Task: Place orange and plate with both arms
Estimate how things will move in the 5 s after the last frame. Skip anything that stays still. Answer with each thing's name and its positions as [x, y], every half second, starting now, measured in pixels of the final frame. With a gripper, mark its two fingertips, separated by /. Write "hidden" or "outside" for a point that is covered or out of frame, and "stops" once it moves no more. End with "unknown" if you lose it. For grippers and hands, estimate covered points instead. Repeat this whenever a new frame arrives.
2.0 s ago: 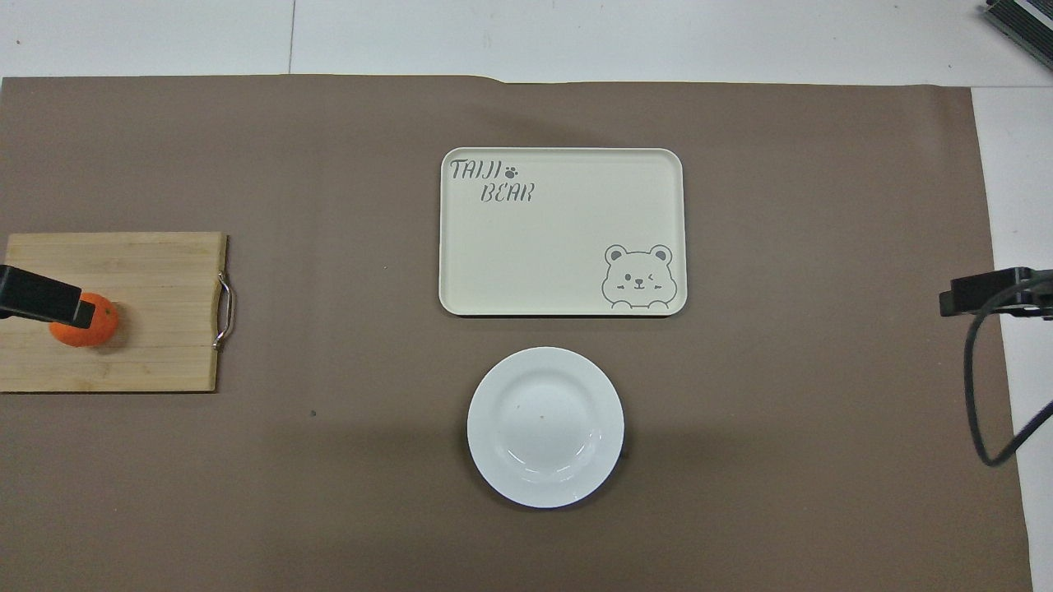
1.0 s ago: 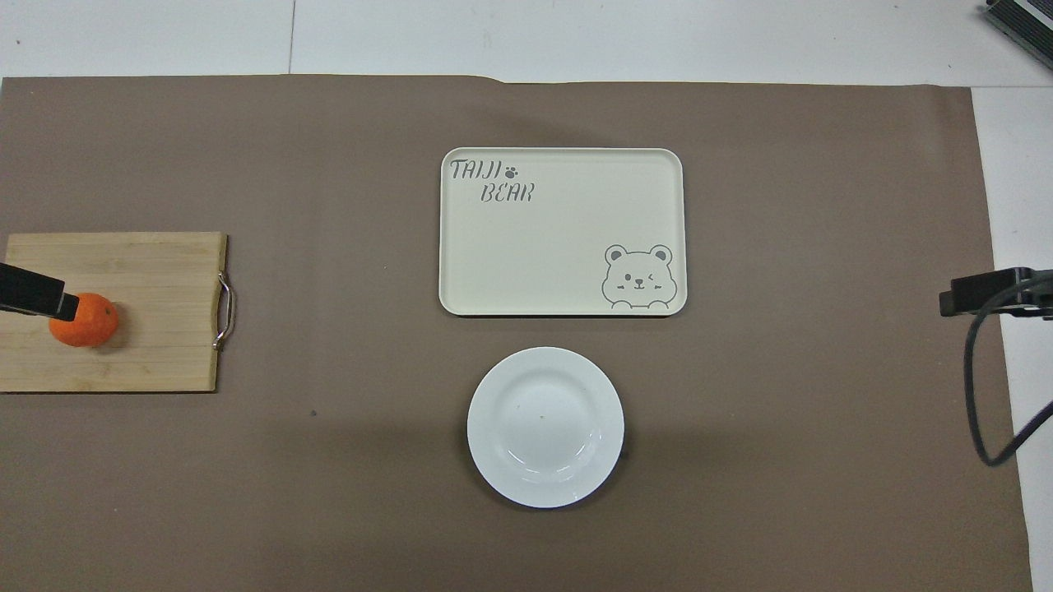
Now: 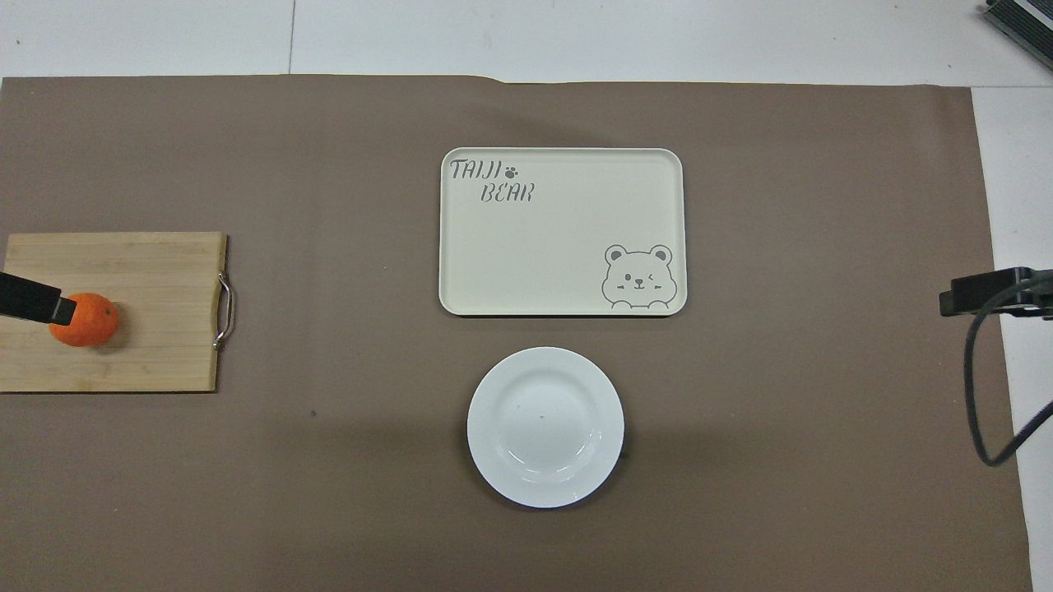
orange: [84, 321] [84, 321] [84, 321] [84, 321] [84, 321] [84, 321] [84, 321] [82, 320] [110, 302] [195, 309] [454, 395]
robot's left gripper: [62, 308]/outside [51, 307]/outside [28, 288]/outside [55, 291]/outside [55, 315]/outside [86, 306]/[22, 305] [109, 308]/[49, 308] [107, 314]/[58, 314] [183, 295]/[131, 285] [331, 335]/[278, 317] [508, 409]/[459, 384]
robot's right gripper: [1044, 310]/[949, 305] [1044, 310]/[949, 305] [1042, 313]/[947, 308] [1035, 314]/[941, 309] [1035, 314]/[941, 309] [1035, 314]/[941, 309] [1035, 314]/[941, 309] [1034, 314]/[941, 310] [1032, 315]/[939, 311] [998, 319]/[913, 313] [949, 331]/[873, 329]

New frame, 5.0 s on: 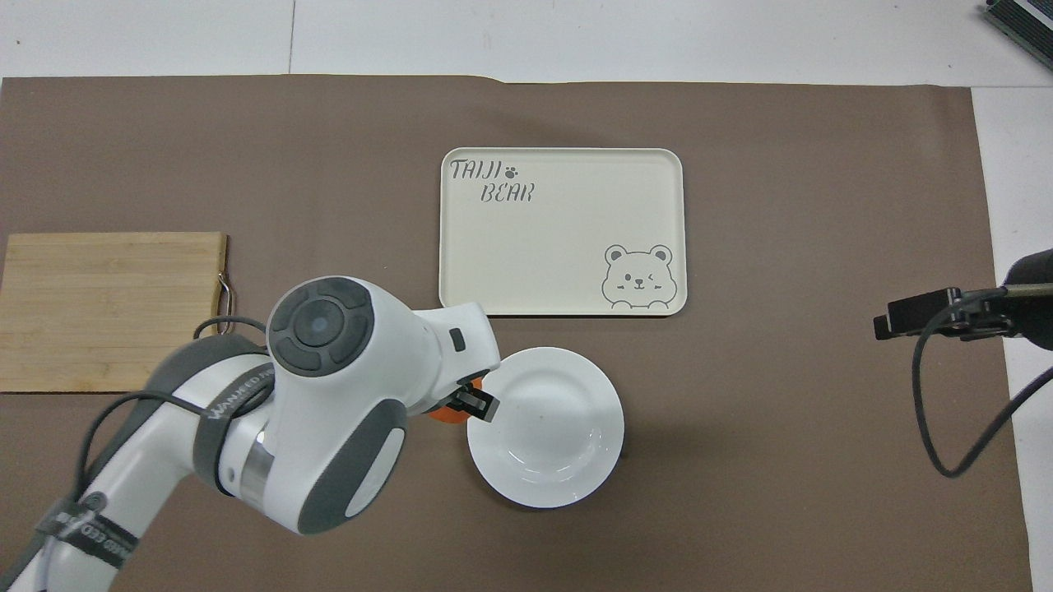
orange: [454, 395] hidden [554, 446] [548, 460] [549, 460] [550, 460] [550, 460] [550, 460] [550, 460] [550, 460] [540, 455]
robot's left gripper: [508, 409]/[459, 384] [566, 426]/[520, 403] [570, 438]/[515, 410] [527, 402]/[466, 378] [354, 312]/[279, 287] [138, 287]/[55, 255] [112, 293]/[27, 258] [103, 299]/[10, 275] [90, 288]/outside [79, 287]/outside [81, 287]/outside
robot's right gripper: [949, 331]/[873, 329] [884, 334]/[822, 333] [826, 340]/[776, 341] [790, 365]/[747, 364] [741, 387]/[707, 378] [685, 410]/[657, 400] [658, 430]/[630, 419] [630, 438]/[602, 426] [619, 445]/[591, 433] [603, 442]/[593, 437] [597, 439]/[595, 438]

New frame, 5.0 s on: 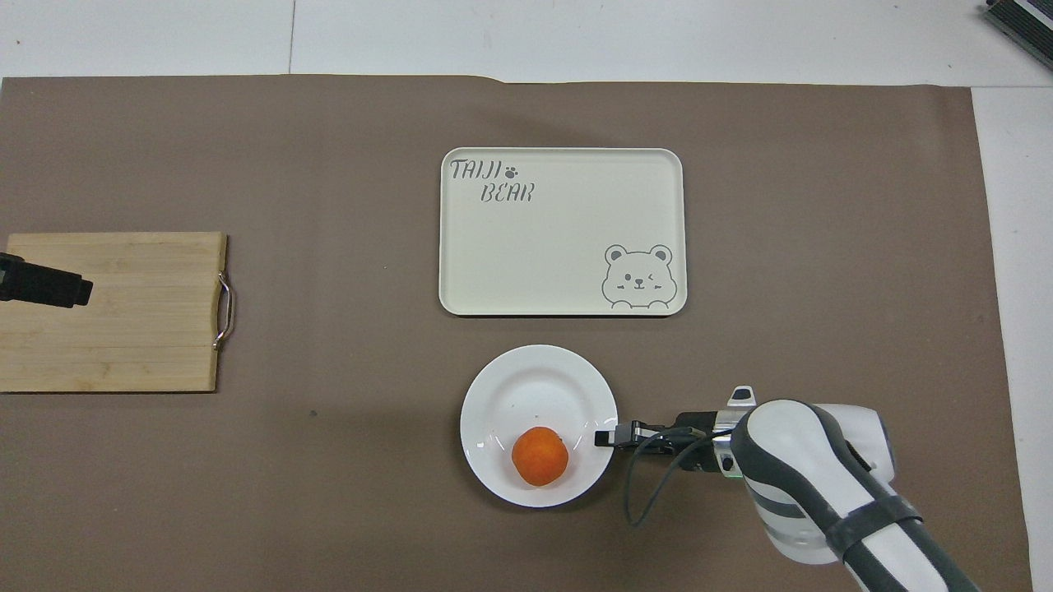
orange: [540, 455] [533, 445] [532, 414] [541, 349] [556, 285] [570, 221] [589, 190] [549, 181] [516, 193] [530, 221] [530, 212]
white plate: [538, 424] [536, 412] [533, 381] [544, 314] [558, 252] [575, 199] [576, 178] [551, 185] [546, 200] [551, 206] [553, 209]
robot's right gripper: [597, 439]/[595, 438] [594, 418]/[593, 418] [594, 386]/[593, 385] [606, 338]/[605, 337] [618, 284]/[617, 282] [635, 222]/[635, 220] [624, 213]/[623, 212] [598, 218]/[597, 216] [600, 234]/[599, 233] [602, 237]/[601, 235] [628, 250]/[612, 237]

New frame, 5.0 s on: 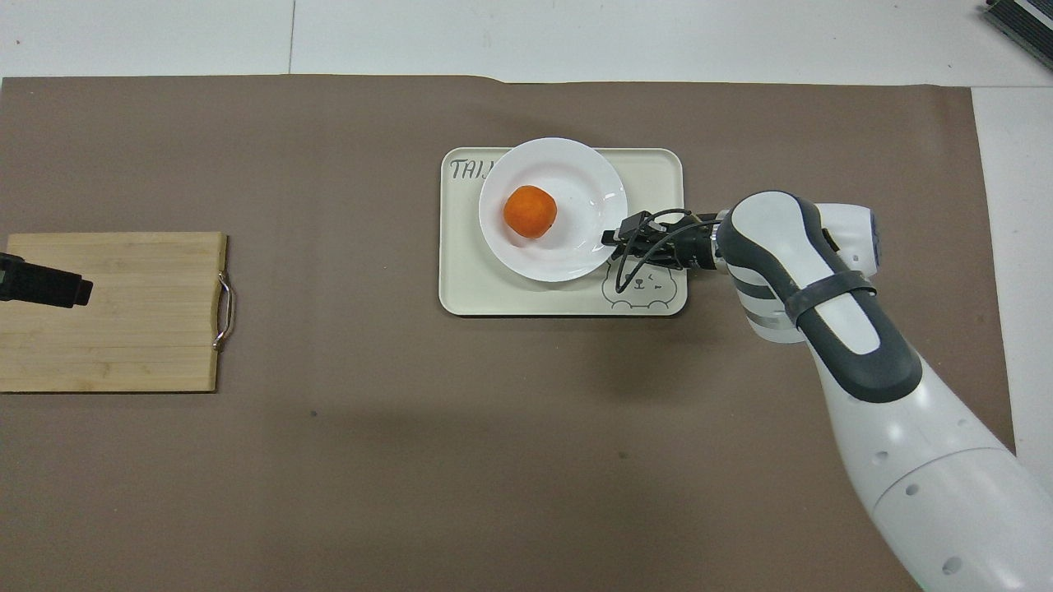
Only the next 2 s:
orange: [530, 212] [561, 223] [566, 237] stops
robot's right gripper: [628, 250]/[612, 237] [721, 234]/[673, 221] [808, 264]/[747, 256] [900, 294]/[827, 289] [956, 281]/[873, 276]

